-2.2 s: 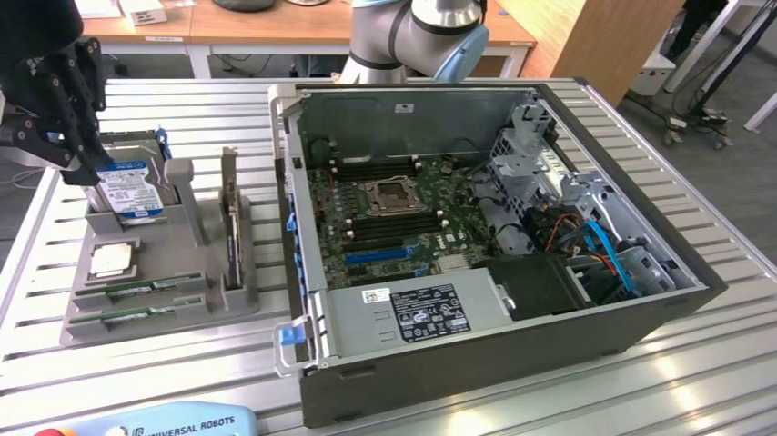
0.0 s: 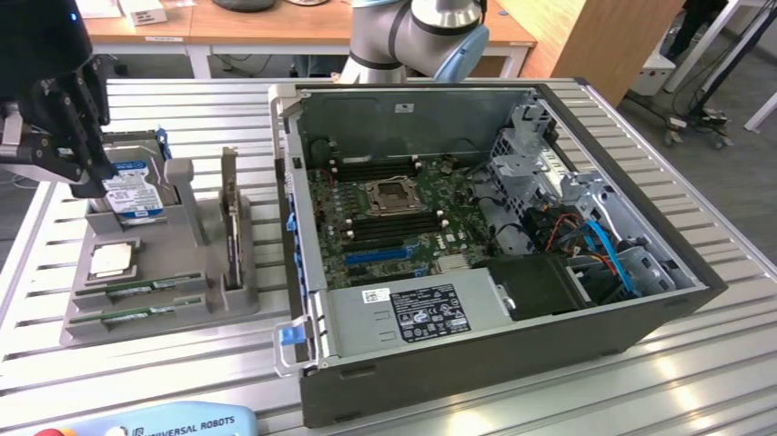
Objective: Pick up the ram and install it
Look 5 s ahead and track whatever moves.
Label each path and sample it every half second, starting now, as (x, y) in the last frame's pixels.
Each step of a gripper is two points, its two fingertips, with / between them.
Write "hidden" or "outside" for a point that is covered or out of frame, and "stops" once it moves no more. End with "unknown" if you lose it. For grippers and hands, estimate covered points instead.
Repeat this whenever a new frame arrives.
black two-finger gripper: (87, 195)/(92, 185) (92, 202)/(97, 193) (97, 209)/(101, 199) (100, 215)/(105, 205) (103, 220)/(108, 211) (106, 225)/(110, 216) (109, 230)/(113, 221) (112, 235)/(116, 225) (115, 239)/(118, 229) (117, 243)/(120, 234) (119, 247)/(122, 238)

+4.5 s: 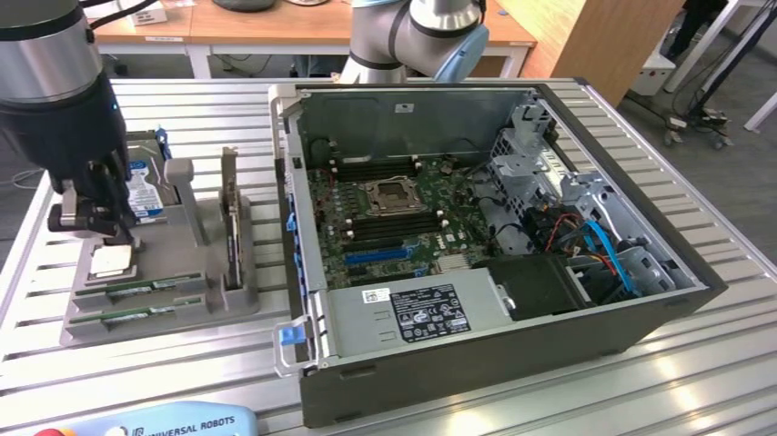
black two-finger gripper: (117, 243)/(120, 234) (119, 247)/(122, 238) (121, 251)/(124, 241) (122, 255)/(126, 245) (125, 259)/(129, 249) (127, 262)/(130, 253) (128, 265)/(132, 256) (130, 268)/(133, 259) (131, 271)/(135, 262) (132, 274)/(136, 264) (131, 278)/(135, 268)

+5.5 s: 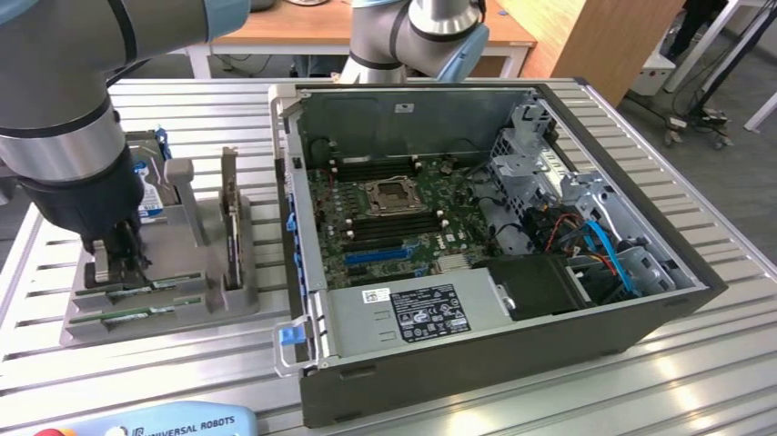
black two-finger gripper: (130, 285)/(134, 275) (129, 288)/(133, 279) (129, 292)/(132, 283) (130, 295)/(133, 285) (132, 299)/(135, 289) (134, 303)/(138, 293) (136, 307)/(140, 297) (138, 310)/(141, 301) stops

